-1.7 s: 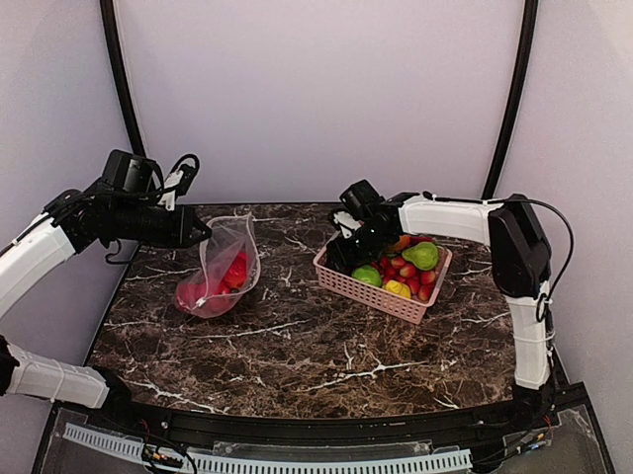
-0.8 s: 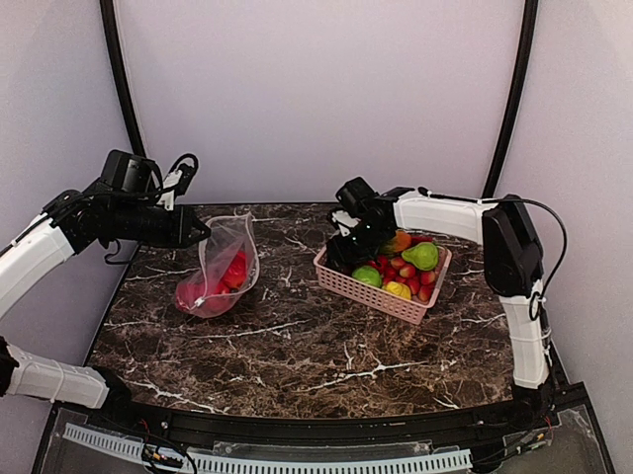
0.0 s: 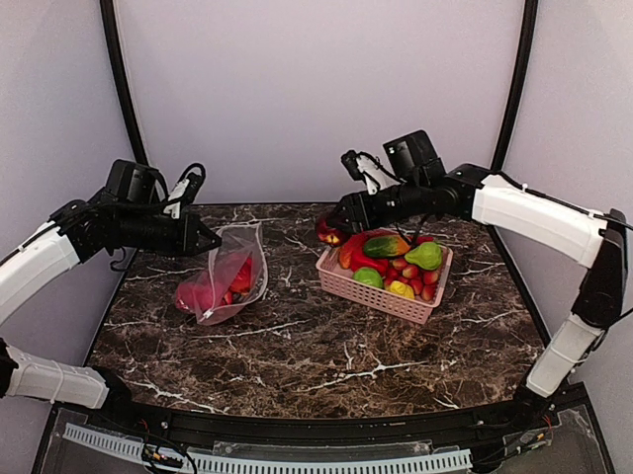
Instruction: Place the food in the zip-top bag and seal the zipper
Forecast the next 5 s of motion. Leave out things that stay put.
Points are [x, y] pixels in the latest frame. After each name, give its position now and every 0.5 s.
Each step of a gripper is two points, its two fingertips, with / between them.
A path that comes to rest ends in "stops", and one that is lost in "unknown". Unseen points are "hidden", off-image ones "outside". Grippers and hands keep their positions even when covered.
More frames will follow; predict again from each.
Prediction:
dark red apple: [331, 230] [276, 261] [237, 284] [231, 291] [226, 293] [224, 296] [224, 298] stops
red bell pepper: [368, 260] [368, 260] [368, 260] [368, 260] [368, 260] [368, 260] [368, 260] [368, 260] [368, 260] [366, 265] [362, 273]
long red chili pepper: [396, 240] hidden hidden hidden hidden [396, 240] [396, 240] [396, 240] [396, 240] [390, 241] [381, 243]
robot's left gripper: [220, 242]/[220, 242] [228, 239]/[229, 239] [228, 239]/[229, 239] [228, 239]/[229, 239] [227, 238]/[227, 238] [216, 236]/[216, 236] [215, 239]/[216, 239] [210, 240]/[211, 240] [206, 241]/[206, 241] stops
robot's right gripper: [327, 223]/[346, 218] [257, 260]/[269, 247] [231, 277]/[249, 263] [231, 284]/[256, 264] [233, 275]/[260, 254] [311, 244]/[345, 229] [345, 250]/[368, 240] [337, 246]/[355, 235] [350, 240]/[367, 231] [344, 251]/[358, 243] [336, 269]/[350, 259]

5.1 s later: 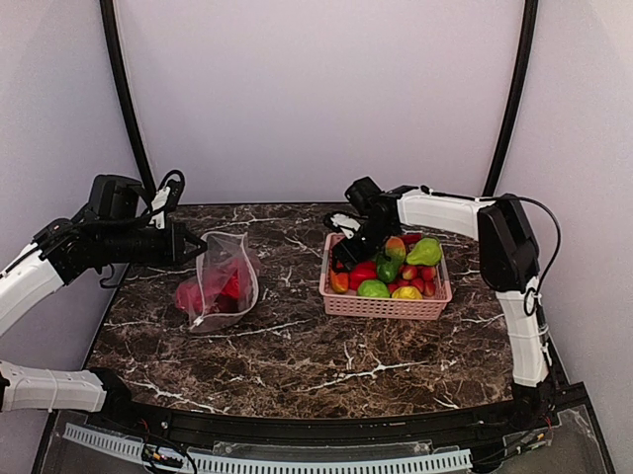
clear zip-top bag: [221, 283] [221, 283] [221, 284] [220, 285] [221, 283] [229, 283] [238, 283] [237, 282] [236, 281] stops
red bell pepper: [363, 274] [364, 274] [362, 273] [362, 272] [362, 248] [361, 233] [321, 221] [263, 282] [254, 279] [246, 276] [245, 275]
green-orange papaya: [390, 259] [392, 267] [392, 273] [391, 274] [393, 275] [394, 276] [394, 276] [394, 276] hidden hidden hidden
robot's left gripper: [205, 247]/[205, 247] [205, 247]/[205, 247] [205, 248]/[205, 248] [202, 249]/[203, 249] [206, 247]/[206, 247] [230, 241]/[231, 241] [251, 238]/[251, 238] [248, 236]/[248, 235] stops
robot's right gripper: [334, 270]/[351, 259] [336, 255]/[361, 242] [345, 276]/[368, 258] [350, 276]/[365, 260] [347, 253]/[364, 239] [347, 230]/[365, 219] [313, 214]/[326, 202] [257, 281]/[268, 266] [238, 273]/[258, 262] [235, 273]/[258, 263] [242, 280]/[272, 266]

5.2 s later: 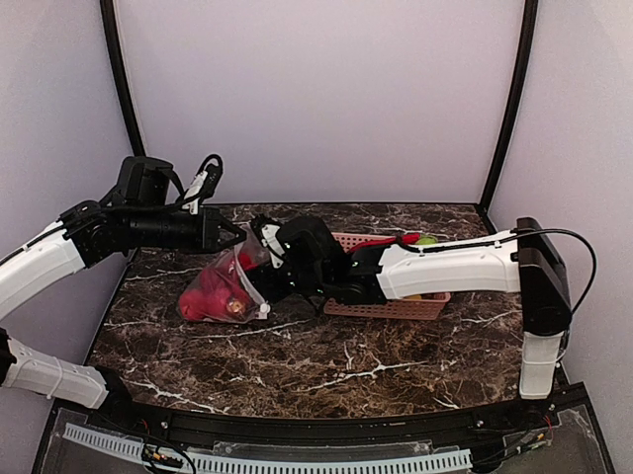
clear zip-top bag: [230, 282] [240, 286] [246, 288] stops
dark red apple: [234, 305] [239, 312] [242, 316] stops
red bell pepper: [244, 275] [253, 284] [259, 290] stops
long red chili pepper: [378, 244] [378, 244] [378, 244] [378, 244] [378, 244] [377, 245] [376, 246] [375, 248] [376, 243] [377, 224] [359, 212]
green-orange papaya: hidden hidden hidden [394, 276] [394, 276] [393, 276] [392, 276] [387, 276] [380, 274] stops
yellow lemon: [408, 295] hidden hidden [408, 295] [408, 295] [408, 295] [407, 295] [405, 295] [397, 294] stops
robot's left gripper: [244, 236]/[244, 236] [244, 235]/[244, 235] [244, 236]/[244, 236] [242, 238]/[242, 238] [236, 238]/[236, 238] [234, 239]/[234, 239] [234, 239]/[234, 239] [234, 240]/[235, 240] [234, 240]/[235, 240] [230, 237]/[230, 237] [236, 238]/[236, 238]
robot's right gripper: [240, 282]/[274, 264] [249, 273]/[282, 252] [280, 258]/[317, 239] [366, 227]/[399, 221] [395, 227]/[416, 222] [401, 235]/[415, 229] [403, 241]/[414, 236] [404, 243]/[414, 238] [406, 238]/[409, 236] [414, 217]/[417, 216] [396, 204]/[400, 201]

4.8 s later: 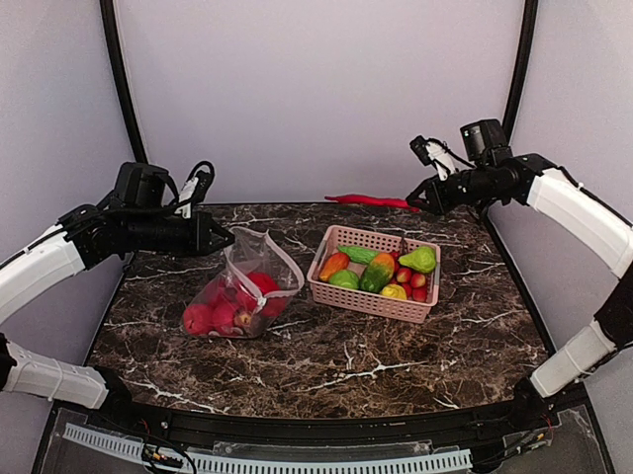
clear zip-top bag: [245, 288] [249, 287] [251, 287] [248, 289] [246, 289] [246, 287] [245, 284] [243, 278] [238, 264] [246, 257] [255, 266]
dark red apple: [244, 318] [249, 317] [249, 317] [244, 320] [242, 321] [242, 320] [241, 319] [240, 314] [238, 302] [257, 290] [271, 290]
red bell pepper: [257, 291] [262, 290] [264, 293] [261, 297] [259, 298] [259, 296] [258, 293] [255, 290] [249, 280] [241, 280] [243, 289]
long red chili pepper: [374, 201] [328, 234] [309, 253] [261, 267] [238, 276] [234, 278] [232, 277] [232, 275] [234, 269] [245, 255] [253, 256]
robot's left gripper: [232, 239]/[233, 239] [241, 237]/[242, 237] [246, 236]/[246, 236] [251, 239]/[251, 239] [253, 235]/[253, 235] [251, 231]/[251, 231] [242, 229]/[243, 229] [240, 229]/[241, 229] [234, 228]/[235, 228] [200, 189]/[200, 189] [212, 221]/[213, 221]
robot's right gripper: [408, 201]/[411, 199] [379, 229]/[382, 226] [364, 252]/[367, 250] [288, 251]/[293, 248] [257, 268]/[263, 265] [249, 272]/[268, 263] [266, 267]/[298, 254] [293, 288]/[316, 284] [288, 278]/[288, 277] [259, 207]/[260, 207] [255, 244]/[282, 240]

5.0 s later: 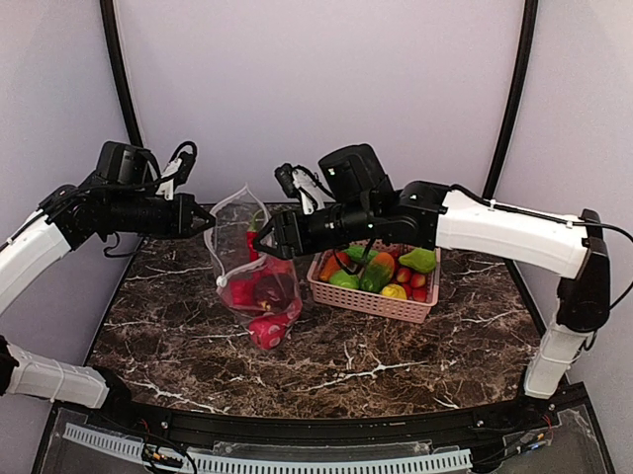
clear zip-top bag: [255, 266] [247, 266] [247, 266] [249, 265] [250, 265] [250, 265] [250, 264] [249, 262] [240, 260] stops
dark red apple: [272, 290] [263, 286] [263, 287] [265, 287] [266, 287] [265, 287] [265, 287] [261, 287] [241, 290] [233, 293] [232, 293]
red bell pepper: [243, 289] [233, 289] [232, 290] [234, 290] [235, 289] [234, 288] [236, 288] [239, 284] [248, 268] [252, 267] [253, 268]
long red chili pepper: [253, 256] [248, 264] [248, 264] [250, 261] [250, 260] [250, 260] [250, 258] [247, 257] [236, 258] [232, 261] [231, 262]
bunch of red lychees: [408, 277] [408, 277] [408, 277] [407, 277] [406, 277] [403, 265] [398, 250] [391, 233] [392, 199] [327, 193] [251, 224]
green pear: [418, 260] [418, 260] [418, 260] [418, 262] [418, 264] [426, 262] [425, 271] [419, 274] [412, 276] stops
green-orange papaya: [378, 273] [378, 273] [378, 273] [376, 273] [374, 274] [373, 277] [373, 283] stops
yellow lemon: [393, 293] [393, 293] [393, 293] [391, 293] [390, 292] [398, 293] [410, 294] stops
robot's left gripper: [213, 222]/[214, 222] [205, 219]/[206, 218] [206, 223]/[207, 223] [211, 221]/[211, 221] [212, 221]/[213, 221] [212, 219]/[212, 219] [213, 216]/[213, 216] [211, 201]/[211, 201] [226, 197]/[226, 197] [235, 209]/[235, 209] [235, 209]/[235, 209]
robot's right gripper: [254, 245]/[278, 241] [364, 234]/[393, 235] [398, 230]/[416, 230] [399, 244]/[411, 244] [401, 248]/[404, 248] [408, 233]/[410, 233] [399, 222]/[401, 222] [395, 199]/[396, 199] [403, 161]/[405, 161] [346, 146]/[347, 146] [249, 174]/[250, 173]

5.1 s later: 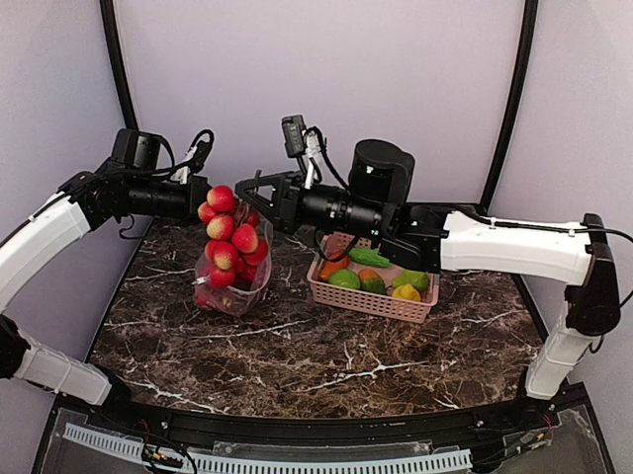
clear zip-top bag: [235, 262] [237, 264] [237, 265] [237, 267] [235, 267] [234, 267] [245, 271] [288, 303] [300, 305] stops
dark red apple: [232, 293] [232, 293] [232, 293] hidden hidden hidden hidden [289, 327] stops
bunch of red lychees: [231, 235] [249, 244] [245, 260] [246, 272] [243, 271] [242, 271] [242, 273] [268, 295] [270, 292] stops
robot's left gripper: [234, 209]/[234, 209] [230, 210]/[231, 210] [230, 213]/[230, 212] [229, 215]/[230, 215] [226, 213]/[227, 213] [226, 213]/[226, 212] [214, 195]/[214, 195] [197, 229]/[219, 233] [203, 278]/[216, 279] [218, 270]/[226, 269] [235, 272]/[236, 272]
robot's right gripper: [237, 188]/[239, 187] [253, 206]/[255, 205] [234, 233]/[236, 232] [227, 251]/[240, 242] [264, 223]/[287, 214] [267, 271]/[281, 268] [257, 248]/[257, 248] [270, 239]/[270, 239] [273, 233]/[273, 233] [275, 232]/[275, 233] [282, 232]/[283, 232]

